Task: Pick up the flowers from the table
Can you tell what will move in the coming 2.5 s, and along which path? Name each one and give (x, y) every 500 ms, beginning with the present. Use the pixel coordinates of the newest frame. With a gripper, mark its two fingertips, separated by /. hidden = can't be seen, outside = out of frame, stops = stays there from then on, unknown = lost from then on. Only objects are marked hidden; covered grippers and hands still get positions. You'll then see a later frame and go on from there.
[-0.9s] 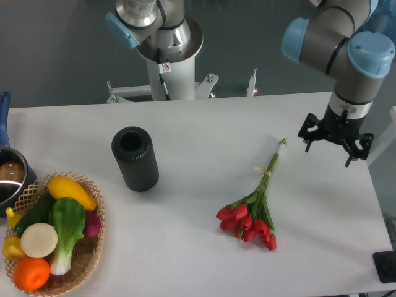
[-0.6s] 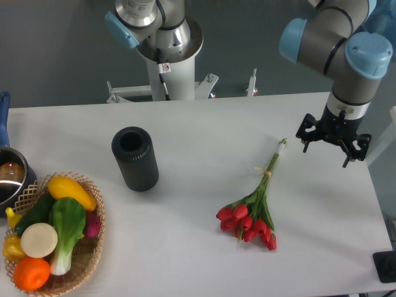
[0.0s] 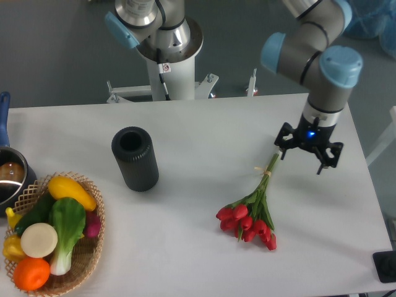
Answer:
bouquet of red tulips: (254, 200) (254, 200) (254, 200) (256, 201) (267, 201) (290, 196)
gripper: (318, 171)/(284, 158) (291, 176)/(261, 162) (272, 192)/(242, 178) (267, 206)/(243, 195) (266, 196)/(266, 196) (302, 187)/(302, 187)

